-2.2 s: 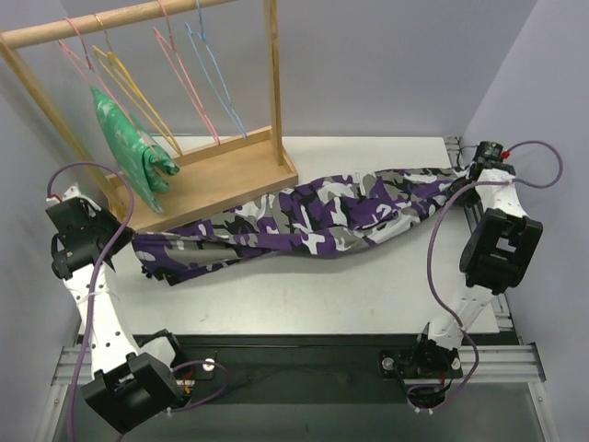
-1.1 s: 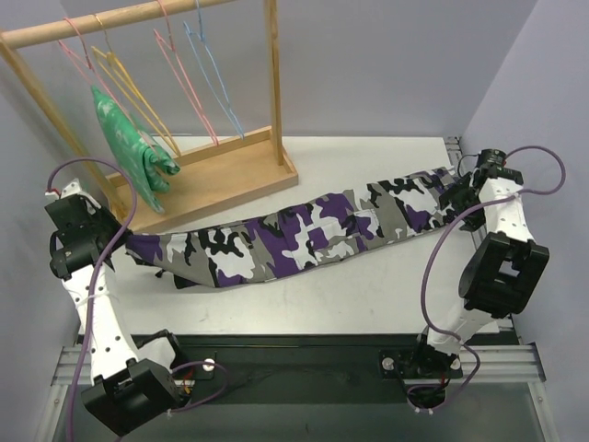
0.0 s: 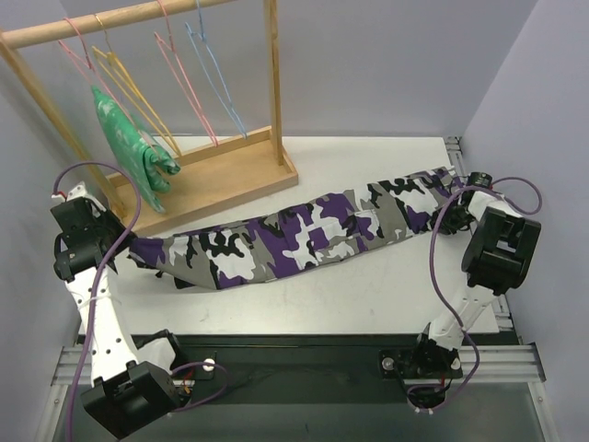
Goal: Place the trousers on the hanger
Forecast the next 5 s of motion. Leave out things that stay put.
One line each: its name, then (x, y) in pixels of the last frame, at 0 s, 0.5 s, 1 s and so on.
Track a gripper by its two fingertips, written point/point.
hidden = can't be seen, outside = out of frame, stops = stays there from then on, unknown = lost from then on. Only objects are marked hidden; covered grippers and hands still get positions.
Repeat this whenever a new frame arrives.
purple camouflage trousers: (293, 237) (295, 236) (303, 241) (311, 248) (315, 257) (329, 267) (329, 272) (328, 276) (333, 275) (333, 269) (326, 262)
left gripper: (132, 243)/(134, 239) (133, 241)/(136, 237) (133, 228)/(136, 223) (136, 209)/(139, 205) (146, 189)/(149, 184) (147, 176)/(150, 173) (157, 196)/(160, 192) (168, 218)/(170, 213) (159, 225)/(162, 221) (150, 229)/(153, 225) (145, 228)/(148, 223)
right gripper: (437, 224)/(442, 229) (440, 213)/(444, 219) (462, 207)/(465, 213) (479, 217)/(482, 222) (480, 249)/(483, 256) (473, 308)/(477, 313) (452, 278)/(457, 287) (430, 243)/(437, 256) (411, 223)/(418, 234) (387, 198)/(398, 213) (372, 186)/(391, 210)

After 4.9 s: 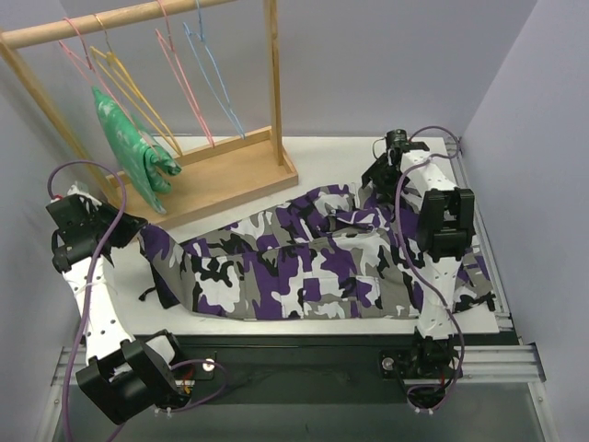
purple camouflage trousers: (326, 262) (325, 259) (325, 259) (325, 259) (325, 259) (323, 257) (318, 257) (326, 264) (333, 275) (334, 274) (332, 268)
left gripper: (144, 227)/(147, 223) (149, 231)/(153, 226) (158, 239)/(162, 234) (164, 240)/(168, 235) (162, 233)/(166, 229) (147, 225)/(150, 221) (130, 242)/(133, 238) (128, 246)/(131, 241) (132, 271)/(134, 267) (143, 276)/(146, 272) (145, 279)/(152, 265)
right gripper: (363, 180)/(380, 202) (417, 217)/(441, 251) (445, 271)/(458, 300) (454, 286)/(459, 310) (455, 293)/(459, 304) (456, 291)/(459, 298) (468, 271)/(472, 277) (495, 252)/(499, 258) (509, 242)/(513, 248) (495, 227)/(499, 232) (483, 216)/(487, 221)

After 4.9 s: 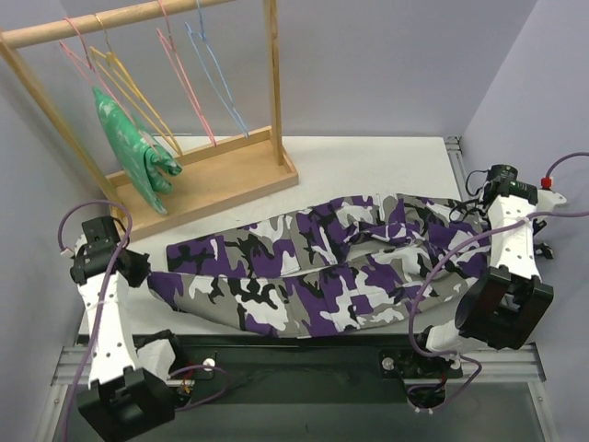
purple camouflage trousers: (333, 268) (330, 270) (329, 270) (329, 270) (328, 267) (327, 265) (327, 264) (327, 264) (327, 264) (328, 263) (332, 249)
green patterned garment on pink hanger: (133, 146) (133, 145) (134, 145) (133, 145) (133, 141) (136, 135) (125, 144) (133, 142) (144, 143) (124, 151) (145, 140)
left gripper: (147, 276)/(150, 272) (137, 286)/(160, 243) (162, 278)/(190, 240) (175, 268)/(202, 233) (174, 251)/(197, 222) (173, 232)/(196, 210) (167, 262)/(201, 231) (186, 287)/(226, 262) (202, 298)/(239, 282) (204, 290)/(241, 277) (212, 246)/(253, 236)

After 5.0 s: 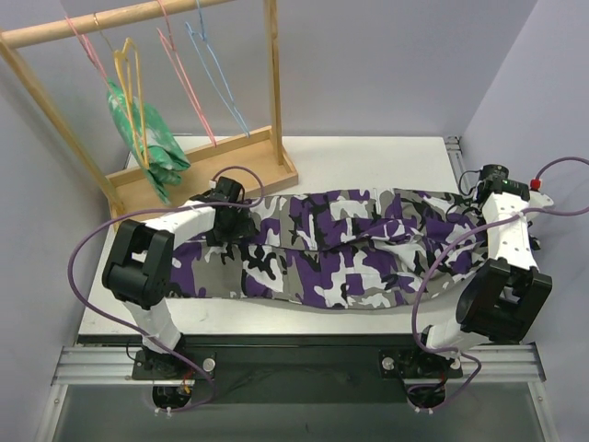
green patterned garment on pink hanger: (145, 140) (134, 152) (143, 145) (142, 148) (137, 148) (147, 145) (142, 150) (147, 146) (145, 146) (132, 129) (125, 115)
yellow hanger: (132, 96) (127, 93) (128, 94) (129, 96) (128, 97) (128, 96) (125, 96) (128, 96) (126, 94) (128, 76) (129, 75)
left gripper: (214, 246)/(254, 237) (189, 252)/(227, 232) (171, 297)/(204, 268) (166, 322)/(192, 290) (172, 317)/(186, 301) (174, 308)/(181, 304) (161, 288)/(167, 284) (150, 272)/(155, 267) (154, 233)/(160, 229) (161, 212)/(166, 209) (156, 211)/(171, 199)
right gripper: (481, 215)/(485, 220) (481, 215)/(485, 220) (486, 219)/(490, 225) (490, 223)/(494, 228) (493, 224)/(497, 229) (495, 222)/(498, 227) (499, 219)/(503, 225) (495, 219)/(499, 225) (483, 197)/(491, 207) (469, 182)/(484, 192) (460, 177)/(479, 186)

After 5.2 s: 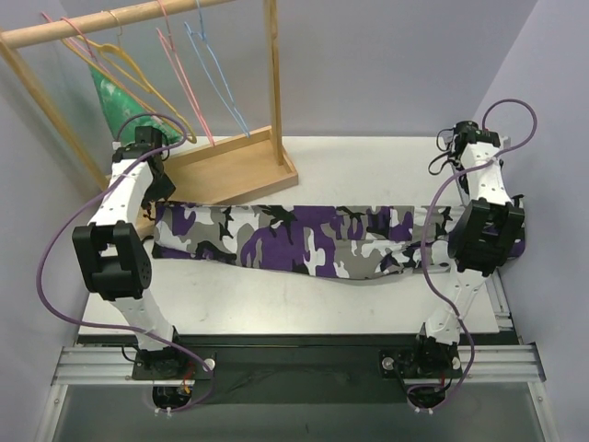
purple camouflage trousers: (337, 239) (333, 239) (329, 239) (329, 239) (329, 239) (329, 239) (324, 248) (314, 252) stops
green patterned garment on pink hanger: (125, 112) (126, 127) (127, 139) (135, 143) stops
yellow hanger: (128, 82) (129, 86) (130, 90) (131, 89) (133, 85) (136, 82) (137, 83) (141, 81) stops
left gripper: (150, 214)/(173, 194) (151, 229)/(176, 208) (152, 244)/(178, 222) (145, 257)/(170, 235) (150, 256)/(166, 242) (156, 253)/(162, 248) (145, 272)/(151, 268) (132, 282)/(138, 278) (125, 285)/(135, 274) (120, 286)/(141, 257) (125, 286)/(146, 257)
right gripper: (457, 175)/(478, 184) (435, 186)/(461, 193) (414, 196)/(444, 202) (401, 205)/(436, 215) (399, 210)/(434, 221) (399, 213)/(433, 225) (398, 229)/(431, 240) (392, 240)/(426, 250) (392, 239)/(426, 249) (395, 229)/(428, 240) (390, 241)/(424, 252)

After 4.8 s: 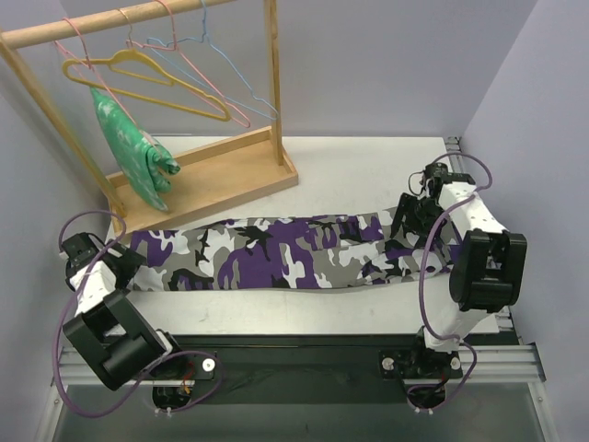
purple camouflage trousers: (310, 252) (310, 252) (316, 259) (319, 263) (320, 263) (323, 263) stops
left gripper: (124, 287)/(145, 259) (127, 285)/(147, 255) (130, 270)/(156, 238) (133, 258)/(161, 225) (141, 248)/(159, 227) (164, 238)/(170, 233) (191, 254)/(196, 250) (209, 271)/(230, 259) (172, 267)/(195, 244) (168, 262)/(191, 241) (166, 256)/(189, 236)
right gripper: (392, 236)/(426, 247) (388, 248)/(422, 259) (395, 253)/(427, 266) (396, 254)/(429, 269) (392, 251)/(425, 266) (388, 248)/(421, 264) (384, 245)/(416, 261) stops

